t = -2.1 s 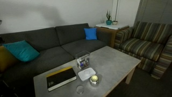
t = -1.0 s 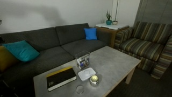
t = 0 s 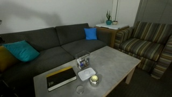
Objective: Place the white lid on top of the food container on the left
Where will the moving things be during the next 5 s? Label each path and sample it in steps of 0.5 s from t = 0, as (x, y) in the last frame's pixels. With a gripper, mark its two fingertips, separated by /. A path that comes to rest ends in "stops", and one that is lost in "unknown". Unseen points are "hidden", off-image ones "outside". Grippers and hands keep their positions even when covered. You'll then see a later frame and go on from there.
gripper: outside outside (79, 16)/(65, 14) (79, 12)/(65, 11) (80, 16)/(68, 14) (86, 26)/(75, 23) (86, 24)/(75, 22) (89, 23)/(78, 23) (90, 42)/(80, 41) (90, 52)/(81, 51) (89, 51)/(80, 50)

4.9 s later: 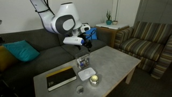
gripper: (89, 51)/(81, 50) (91, 55)/(82, 53) (94, 63)/(86, 60) (93, 70)/(85, 67) (91, 74)/(83, 70) (90, 74)/(83, 70) (90, 73)/(83, 70) (90, 73)/(83, 69) (89, 74)/(82, 70) (89, 73)/(81, 70) (89, 75)/(82, 71)

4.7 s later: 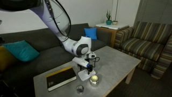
gripper: (89, 74)/(81, 70) (88, 76)/(81, 72) (87, 77)/(80, 73) (89, 74)/(83, 70) (91, 74)/(84, 70) (88, 77)/(82, 72) (88, 77)/(83, 72) (89, 75)/(85, 70) (89, 74)/(86, 70) (89, 74)/(86, 71) (90, 73)/(87, 70)

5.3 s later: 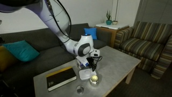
gripper: (93, 71)/(90, 68) (94, 69)/(90, 66) (91, 72)/(86, 67) (89, 77)/(84, 71) (88, 77)/(84, 71) (88, 76)/(84, 71) (91, 74)/(86, 68) (90, 73)/(86, 67) (89, 74)/(85, 68) (90, 76)/(85, 69) (89, 76)/(85, 70)

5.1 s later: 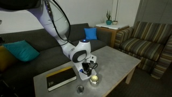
white rectangular lid: (88, 74) (88, 74) (90, 73) (93, 69) (97, 65) (98, 58) (92, 49) (83, 47) (81, 49) (82, 50) (83, 51)
gripper: (89, 76)/(85, 71) (88, 75)/(86, 72) (91, 74)/(88, 71) (94, 71)/(91, 68) (98, 66)/(94, 63) (100, 59)/(96, 57) (94, 49)/(90, 48) (83, 46)/(80, 45) (82, 50)/(79, 48) (84, 52)/(80, 49) (85, 53)/(82, 51)

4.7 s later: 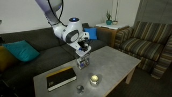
white rectangular lid: (83, 50) (83, 52) (82, 54) (82, 55) stops
gripper: (85, 51)/(81, 49) (84, 53)/(81, 52) (84, 54)/(80, 52) (84, 56)/(80, 55) (84, 56)/(80, 55) (86, 56)/(79, 55) (86, 55)/(80, 53) (84, 54)/(79, 52) (81, 52)/(80, 51) (82, 52)/(82, 52) (83, 54)/(83, 54)

